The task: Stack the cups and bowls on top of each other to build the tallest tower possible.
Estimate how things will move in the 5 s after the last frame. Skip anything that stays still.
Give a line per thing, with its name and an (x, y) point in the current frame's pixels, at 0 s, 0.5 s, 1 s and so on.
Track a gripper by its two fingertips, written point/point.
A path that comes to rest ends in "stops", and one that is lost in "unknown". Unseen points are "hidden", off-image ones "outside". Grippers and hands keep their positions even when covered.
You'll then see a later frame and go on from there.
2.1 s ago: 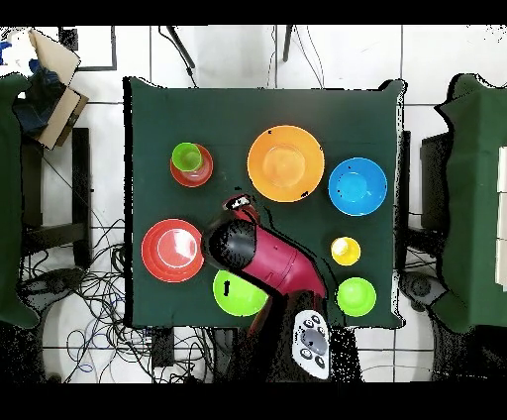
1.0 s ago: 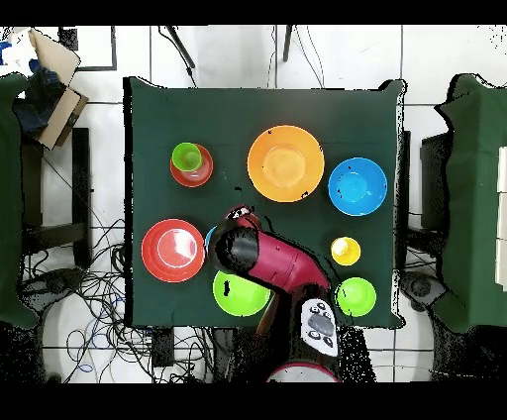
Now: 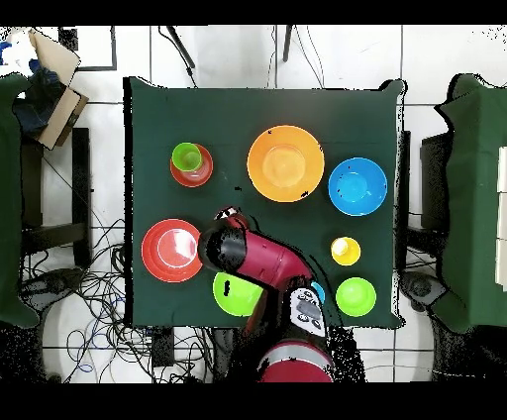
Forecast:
small light blue bowl: hidden hidden hidden (226, 243) (226, 243) (229, 246) (232, 248) (235, 252) (225, 247) hidden hidden
gripper: (237, 212)/(247, 224) (225, 208)/(235, 220) (219, 203)/(228, 215) (219, 208)/(227, 220) (215, 223)/(223, 236) (219, 227)/(226, 239) (230, 226)/(234, 234) (230, 234)/(230, 234) (214, 229)/(214, 229) (223, 179)/(223, 179) (239, 132)/(239, 132)

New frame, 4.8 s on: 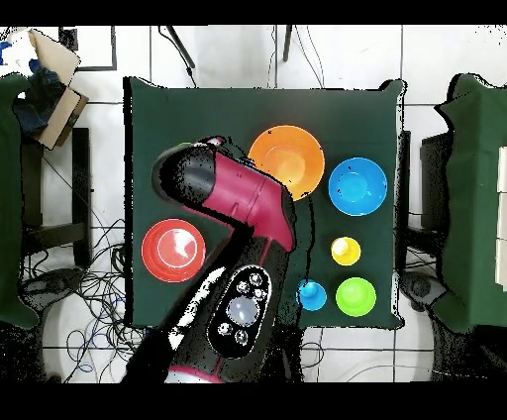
small light blue bowl: hidden hidden (215, 151) (203, 147) (194, 143) (196, 147) (196, 150) (187, 146) (182, 144) hidden hidden
gripper: (232, 156)/(232, 156) (238, 122)/(238, 122) (230, 130)/(230, 130) (218, 130)/(218, 130) (200, 116)/(200, 116) (205, 129)/(205, 129) (201, 129)/(201, 129) (193, 123)/(193, 123) (187, 123)/(187, 123) (188, 133)/(188, 133) (190, 138)/(190, 138)

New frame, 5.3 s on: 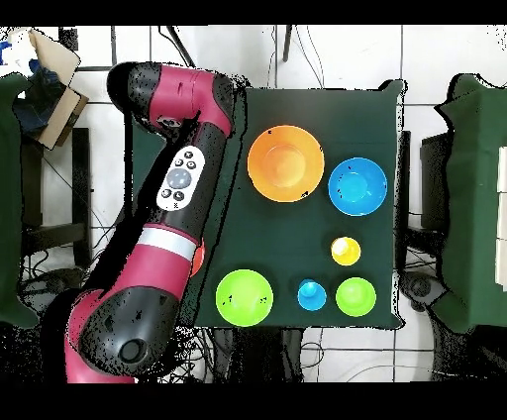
gripper: (196, 143)/(196, 143) (205, 150)/(205, 150) (206, 151)/(206, 151) (206, 151)/(206, 151) (201, 148)/(201, 148) (198, 139)/(198, 139) (197, 134)/(197, 134) stops

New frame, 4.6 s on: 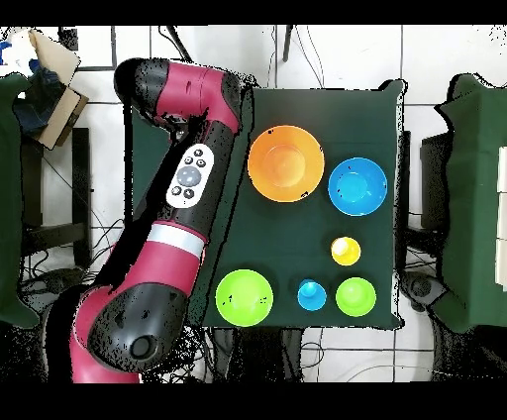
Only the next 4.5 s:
gripper: (199, 134)/(199, 134) (198, 134)/(198, 134) (200, 127)/(200, 143) (200, 128)/(200, 143) (200, 127)/(200, 142) (203, 124)/(202, 140) (209, 118)/(209, 134) (205, 108)/(205, 125) (198, 96)/(197, 114) (198, 91)/(197, 111)

